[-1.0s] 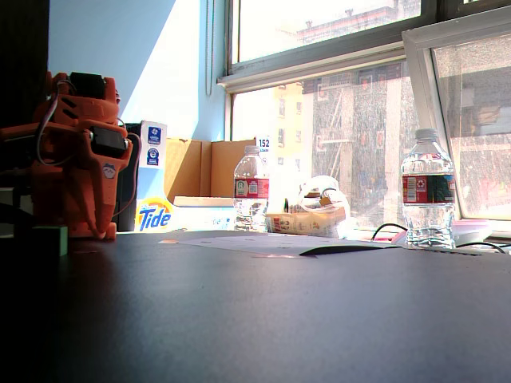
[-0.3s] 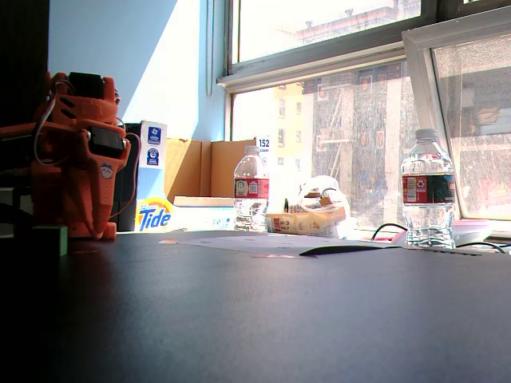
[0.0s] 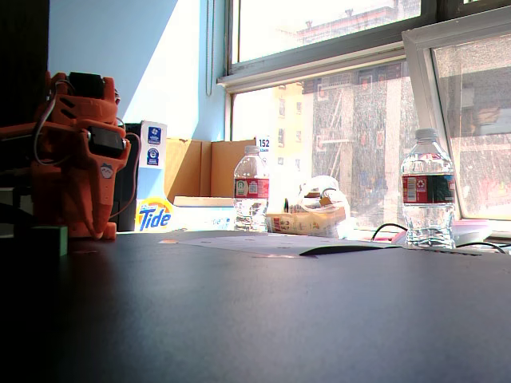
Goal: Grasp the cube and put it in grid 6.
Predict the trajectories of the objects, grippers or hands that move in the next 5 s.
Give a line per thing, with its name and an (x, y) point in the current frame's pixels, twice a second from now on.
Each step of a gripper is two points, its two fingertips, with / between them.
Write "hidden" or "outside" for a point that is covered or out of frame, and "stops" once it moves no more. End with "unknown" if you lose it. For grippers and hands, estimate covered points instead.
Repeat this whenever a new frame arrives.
green cube: (50, 241) (50, 241) (50, 241) (50, 241) (50, 241) (50, 241) (47, 239) (58, 225) (116, 181) (180, 169) (221, 202)
orange robot gripper: (96, 237)/(99, 238) (93, 239)/(97, 239) (93, 223)/(101, 214) (77, 211)/(84, 192) (61, 214)/(61, 214) (47, 231)/(42, 233) (46, 238)/(42, 240) (56, 229)/(55, 230) (108, 186)/(118, 185) (168, 174)/(188, 173) (208, 206)/(232, 208)

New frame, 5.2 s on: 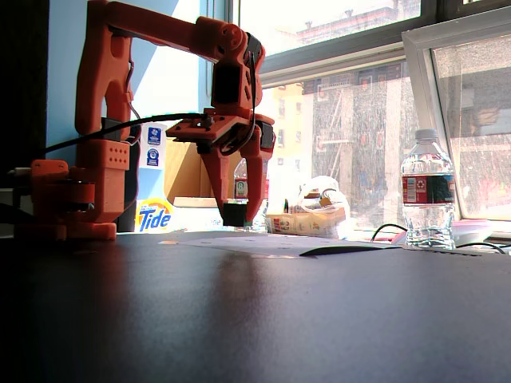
green cube: (237, 215) (240, 224) (243, 234) stops
orange robot gripper: (224, 219)/(249, 222) (227, 224)/(259, 228) (229, 229)/(269, 233) (222, 182)/(261, 182) (160, 134)/(170, 130) (123, 176)/(127, 174) (113, 218)/(117, 216) (114, 245)/(117, 243) (119, 242)/(122, 240) (123, 237)/(126, 235) (125, 231)/(129, 228)

